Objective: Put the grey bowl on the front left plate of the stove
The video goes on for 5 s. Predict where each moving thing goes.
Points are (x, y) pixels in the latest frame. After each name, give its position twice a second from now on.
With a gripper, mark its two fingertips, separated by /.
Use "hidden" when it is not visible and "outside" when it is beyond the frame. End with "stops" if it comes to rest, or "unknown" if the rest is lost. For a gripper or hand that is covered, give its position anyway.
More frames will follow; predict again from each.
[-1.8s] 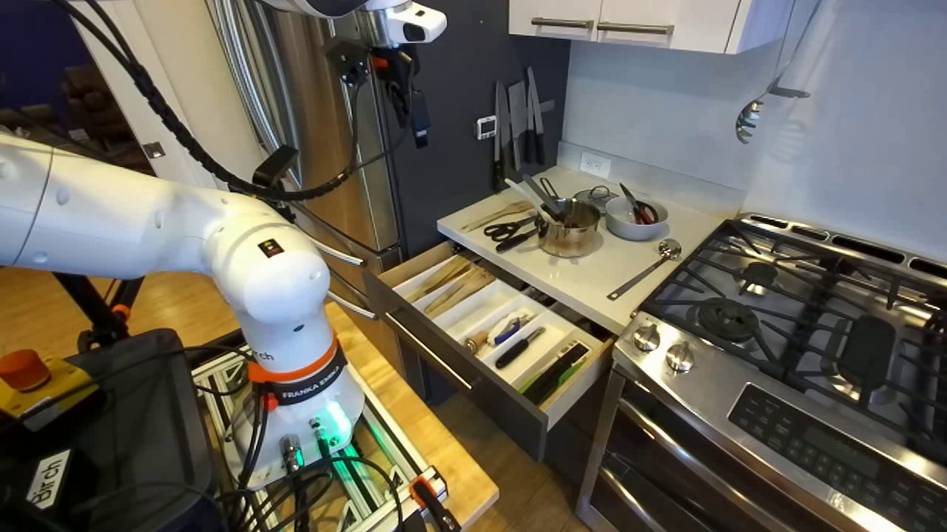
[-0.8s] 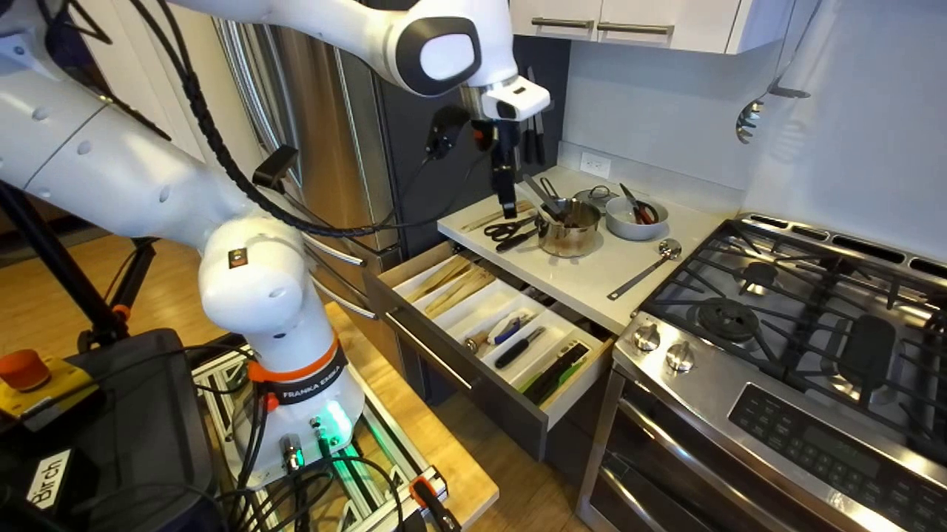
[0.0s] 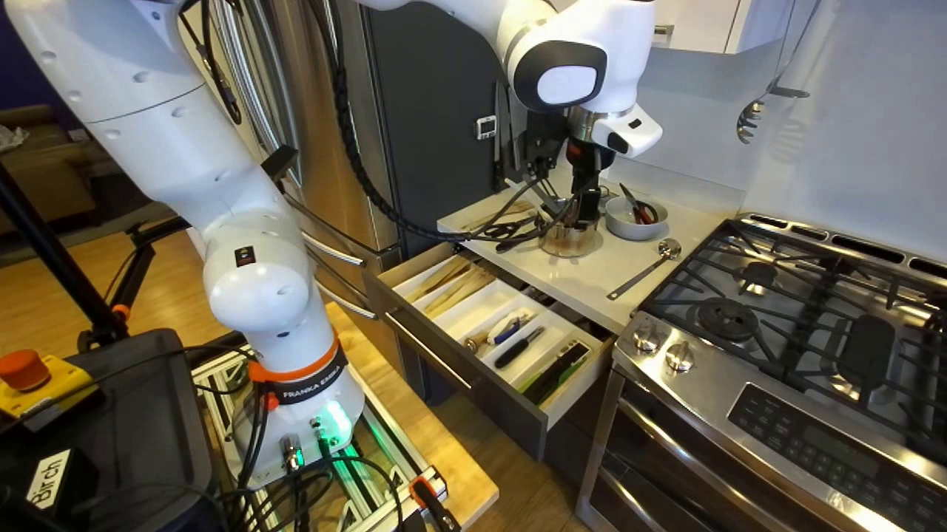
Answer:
gripper: (582, 229)/(577, 196) (595, 231)/(591, 198) (661, 255)/(648, 223) (668, 224)/(651, 195) (668, 223)/(653, 194) (623, 237)/(616, 211) (644, 240)/(640, 218) (641, 241)/(638, 219) (638, 240)/(635, 220) (642, 246)/(640, 230) (641, 241)/(640, 232)

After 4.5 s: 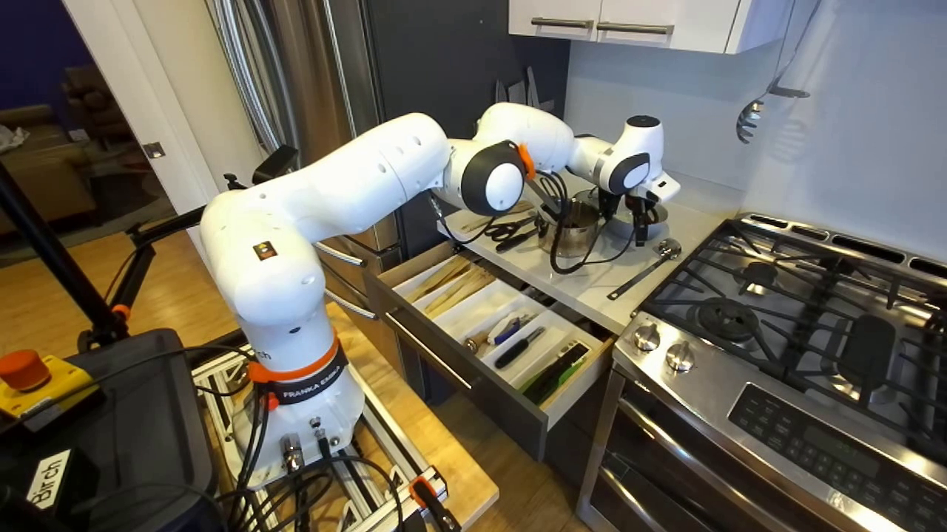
grey bowl: (636, 219) (634, 221) (637, 218) (648, 209) (655, 205) (660, 214) (656, 221) (673, 241) (710, 273) (729, 292) (761, 292)
gripper: (642, 246)/(640, 230) (640, 241)/(639, 232) (636, 241)/(635, 239) (649, 235)/(649, 233) (658, 218)/(658, 217) (656, 226)/(657, 225) (641, 228)/(642, 227) (650, 249)/(651, 248) (690, 286)/(692, 285) (689, 298)/(692, 297) (734, 309)/(737, 307)

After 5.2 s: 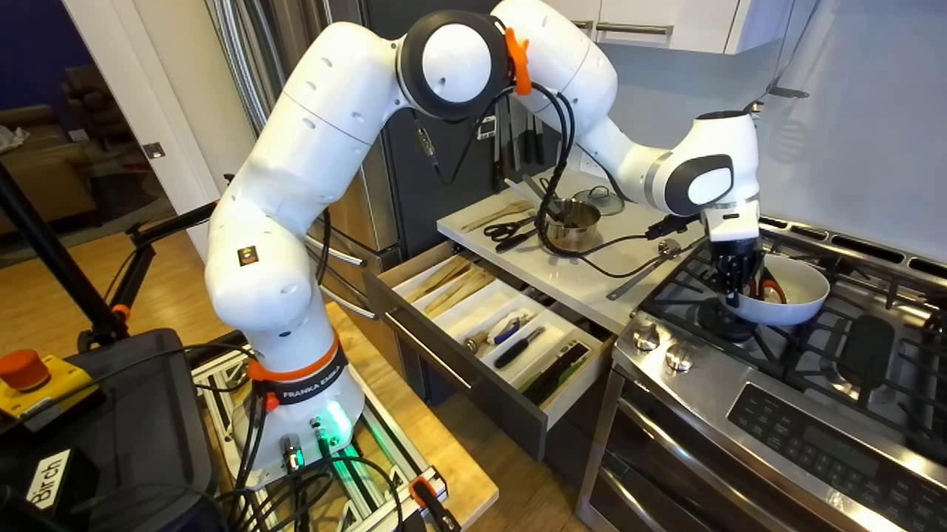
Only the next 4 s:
grey bowl: (775, 291) (758, 279) (744, 290) (752, 292) (756, 287) (752, 284) (744, 285) (740, 288) (737, 290)
gripper: (737, 305)/(739, 304) (721, 291)/(723, 290) (712, 300)/(714, 299) (718, 307)/(720, 306) (723, 301)/(725, 299) (719, 296)/(722, 295) (712, 297)/(715, 296) (708, 299)/(710, 298) (708, 293)/(728, 282)

